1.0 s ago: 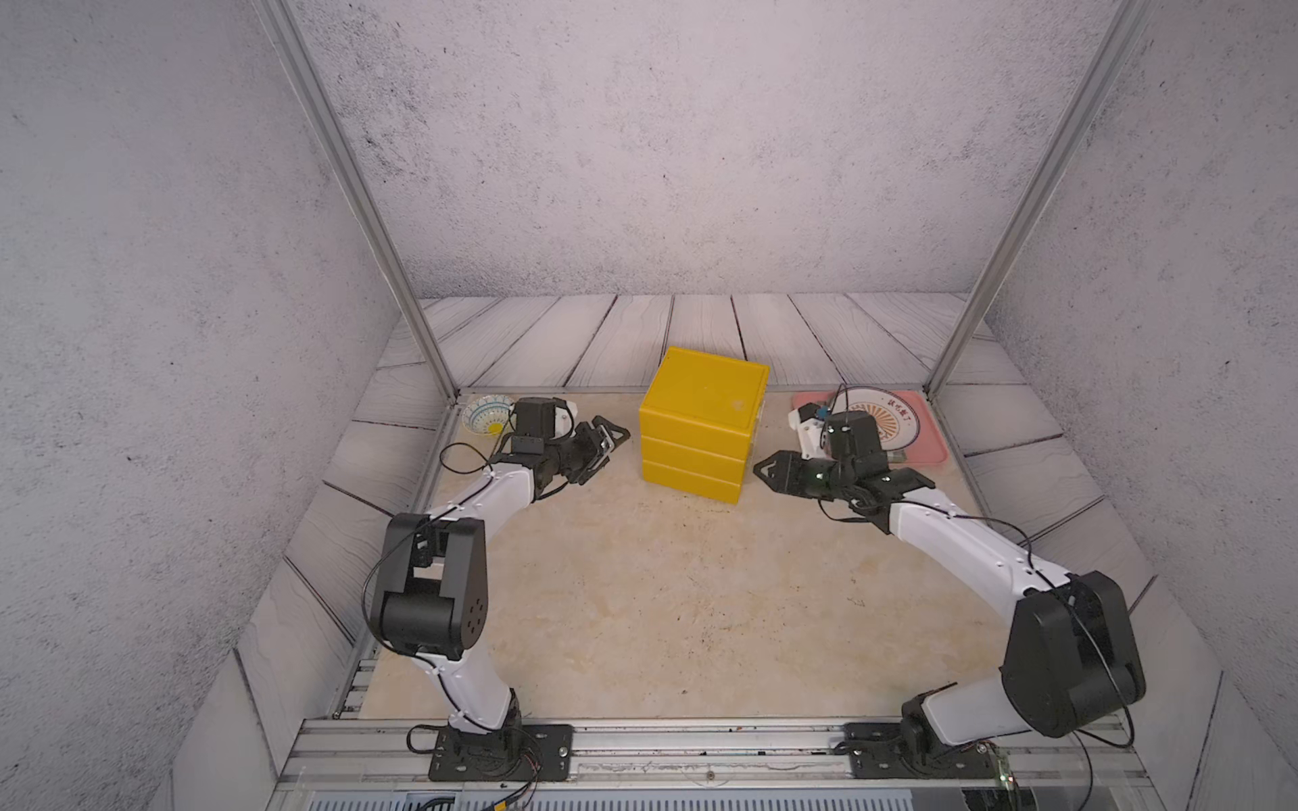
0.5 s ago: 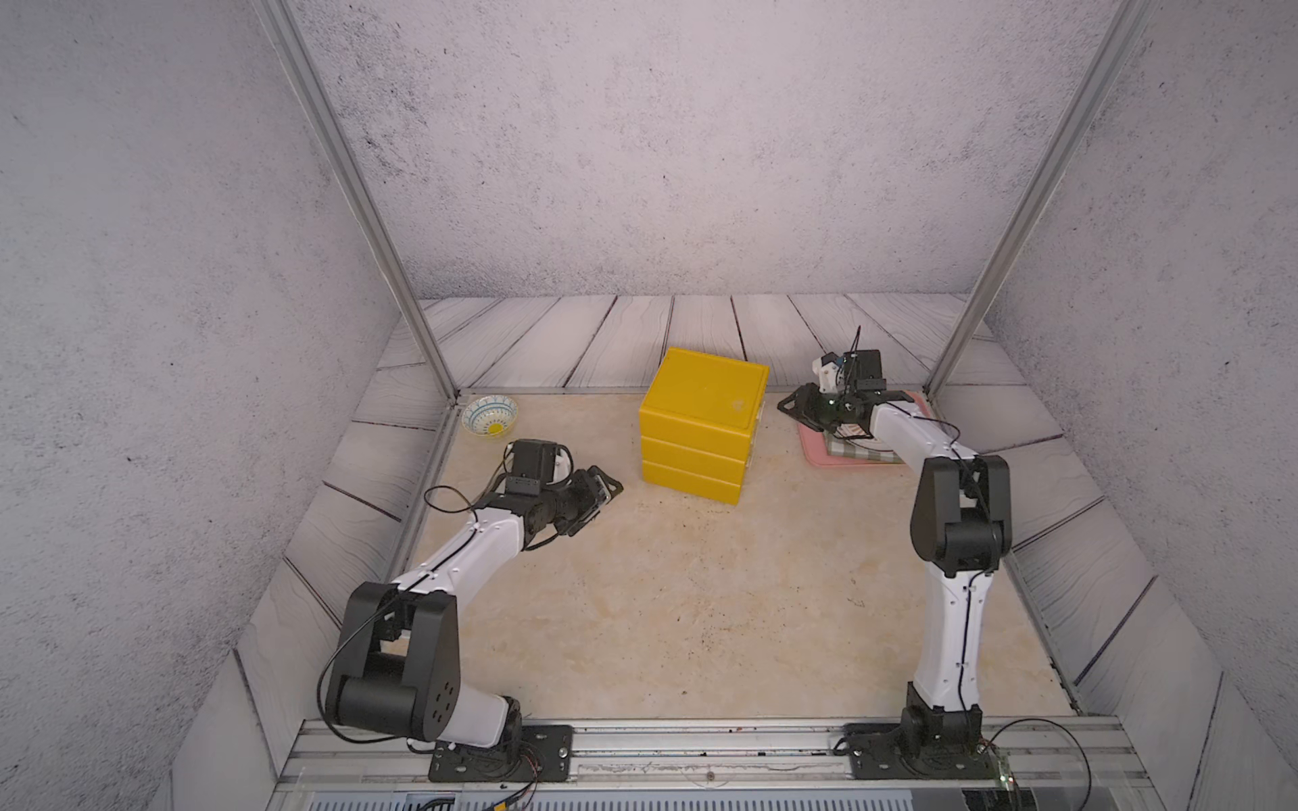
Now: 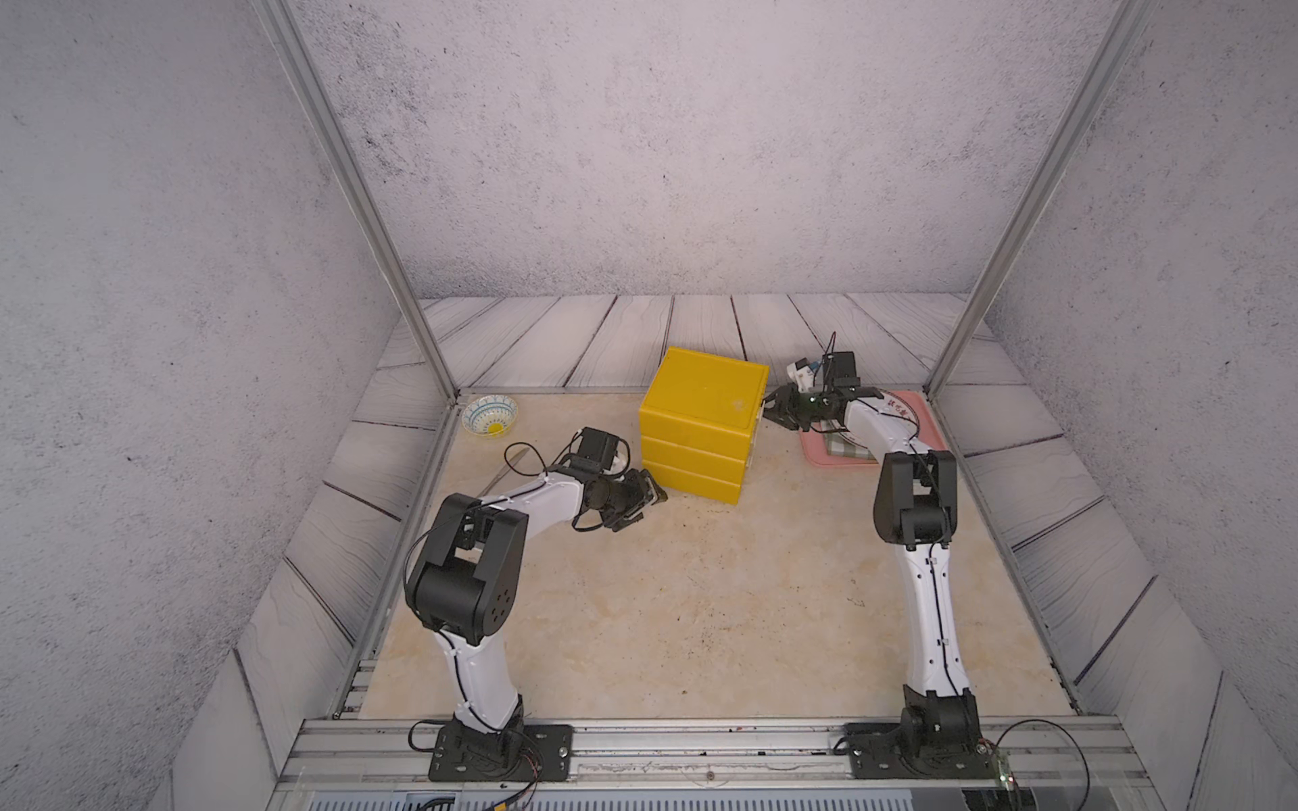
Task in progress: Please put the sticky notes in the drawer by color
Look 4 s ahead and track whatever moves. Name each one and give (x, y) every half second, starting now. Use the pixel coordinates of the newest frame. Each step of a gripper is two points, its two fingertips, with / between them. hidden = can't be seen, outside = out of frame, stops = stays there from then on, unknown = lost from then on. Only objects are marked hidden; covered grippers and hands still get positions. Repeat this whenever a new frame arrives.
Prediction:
yellow drawer cabinet: (702, 424) (689, 431) (667, 446) stops
robot's left gripper: (642, 515)/(667, 496) (635, 501)/(660, 481) (595, 518)/(618, 495) (592, 503)/(615, 480) (524, 484)/(559, 459) (456, 551)/(507, 522) (466, 530)/(517, 511) (484, 498)/(534, 489) (488, 497)/(538, 490)
robot's right gripper: (752, 406)/(759, 414) (743, 445)/(750, 452) (714, 492)/(724, 497) (712, 506)/(723, 509) (767, 475)/(809, 469) (856, 511)/(917, 517) (873, 505)/(929, 516) (846, 493)/(898, 496) (845, 491)/(897, 494)

